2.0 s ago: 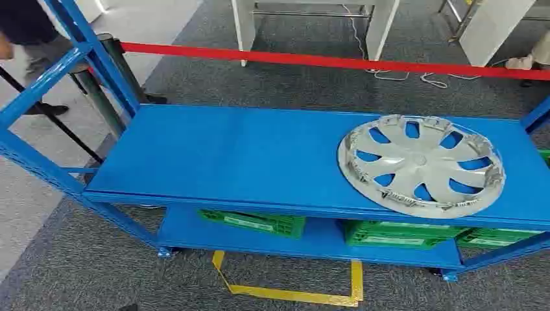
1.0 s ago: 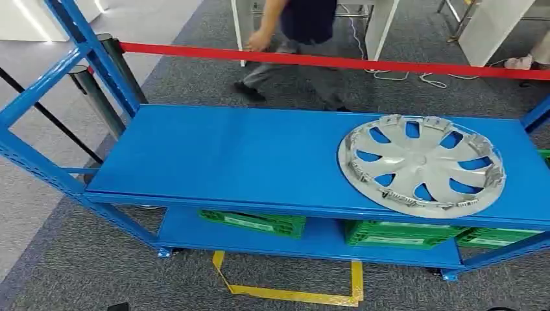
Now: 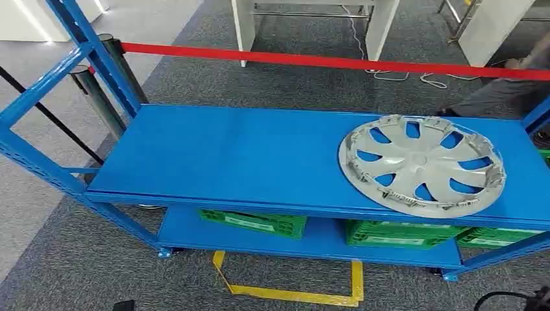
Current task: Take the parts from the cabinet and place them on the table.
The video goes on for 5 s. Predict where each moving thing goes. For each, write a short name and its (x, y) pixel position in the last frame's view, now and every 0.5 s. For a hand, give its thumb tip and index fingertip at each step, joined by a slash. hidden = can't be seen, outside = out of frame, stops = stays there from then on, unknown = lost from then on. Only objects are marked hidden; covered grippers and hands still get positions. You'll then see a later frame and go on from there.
gray plastic hubcap: (422, 166) (422, 166) (422, 166) (422, 166) (422, 166) (422, 166) (422, 166) (424, 168) (447, 167) stops
right robot hand: outside outside outside (476, 162)/(493, 133) (435, 175)/(443, 146) (411, 184)/(418, 155) (400, 193)/(405, 173) (407, 198)/(412, 171) (421, 194)/(427, 171) (422, 196)/(425, 181) (423, 195)/(430, 184)

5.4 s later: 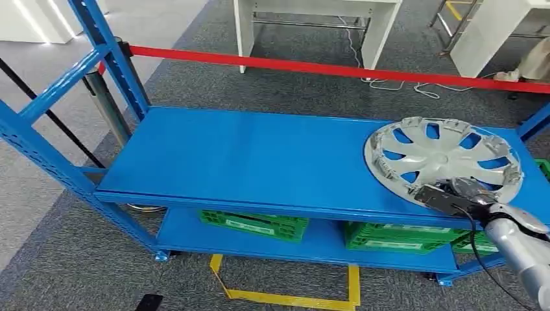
gray plastic hubcap: (443, 166) (446, 163) (451, 156) (442, 146) (445, 148) (449, 150) (450, 150) (455, 148) (450, 149) (445, 152) (446, 154)
right robot hand: (425, 195)/(433, 186) (424, 196)/(432, 186) (417, 203)/(426, 190) (416, 207)/(425, 197) (416, 213)/(424, 205) (415, 219)/(422, 213) (415, 222)/(422, 216) (418, 223)/(424, 218) (416, 229)/(421, 224) (412, 232)/(418, 227) (410, 233)/(417, 227)

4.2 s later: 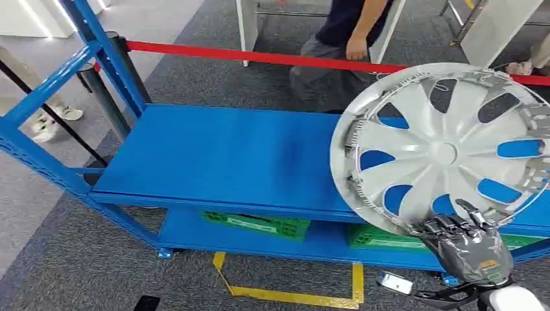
gray plastic hubcap: (444, 151) (446, 153) (447, 155) (466, 162) (471, 168) (480, 171) (475, 174) (482, 176) (463, 170) (381, 120) (299, 87)
right robot hand: (413, 232)/(418, 227) (411, 232)/(418, 227) (410, 233)/(417, 228) (413, 236)/(421, 230) (415, 239)/(424, 232) (418, 241)/(427, 234) (413, 243)/(424, 236) (417, 241)/(427, 234) (405, 237)/(416, 230) (332, 192)/(339, 183) (262, 162)/(266, 149)

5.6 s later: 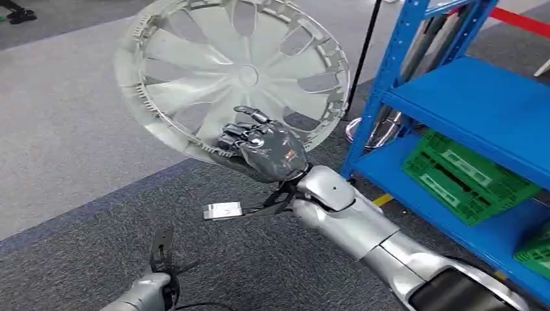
gray plastic hubcap: (233, 82) (234, 95) (308, 108) (383, 121) (427, 129) (424, 131) (418, 132) (401, 135) (401, 135) (394, 136) (390, 135)
white curved mirror cover: hidden hidden hidden hidden hidden hidden hidden hidden hidden (72, 83) (132, 71)
right robot hand: (212, 156)/(218, 142) (214, 162)/(220, 147) (272, 176)/(281, 161) (330, 189)/(342, 176) (364, 197)/(377, 185) (363, 197)/(375, 187) (360, 198)/(371, 189) (352, 203)/(362, 193) (351, 200)/(360, 190) (347, 203)/(356, 193) (346, 198)/(355, 189)
left robot hand: (198, 262)/(166, 248) (210, 266)/(178, 254) outside outside outside outside outside outside outside outside outside

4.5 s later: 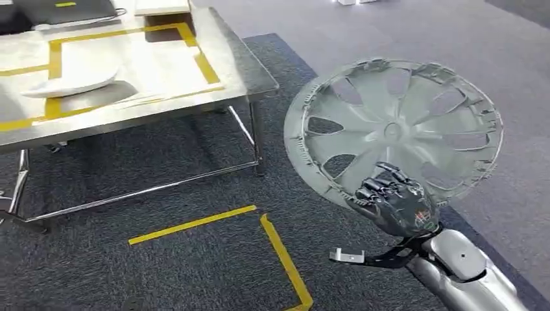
gray plastic hubcap: (394, 136) (390, 135) (391, 134) (399, 129) (409, 123) (421, 120) (432, 117) (435, 114) (437, 111) (439, 107) (440, 120)
white curved mirror cover: (72, 83) (132, 71) (198, 62) (242, 63) (258, 68) (269, 74) (280, 81) (283, 98) (285, 116) (288, 133) (288, 133)
right robot hand: (347, 203)/(356, 193) (346, 198)/(355, 189) (348, 197)/(357, 187) (353, 199)/(362, 190) (358, 200)/(367, 191) (365, 199)/(374, 190) (372, 198)/(381, 189) (375, 186)/(384, 176) (378, 173)/(388, 164) (381, 161)/(391, 151) (385, 161)/(395, 151)

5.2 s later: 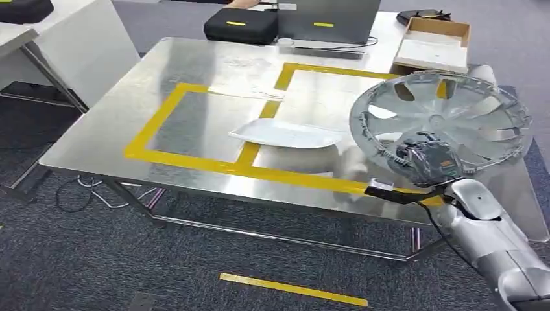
gray plastic hubcap: (441, 125) (418, 141) (421, 145) (423, 147) (423, 147) (411, 143) (392, 135) (359, 115) (324, 98) (300, 85) (298, 72)
white curved mirror cover: (288, 133) (289, 131) (289, 146) (282, 146) (286, 148) (272, 148) (251, 144) (230, 127) (205, 114) (189, 103) (192, 90)
right robot hand: (387, 162)/(397, 150) (377, 160)/(383, 148) (376, 163)/(378, 138) (385, 163)/(394, 131) (468, 189)/(515, 147) outside outside outside outside outside outside

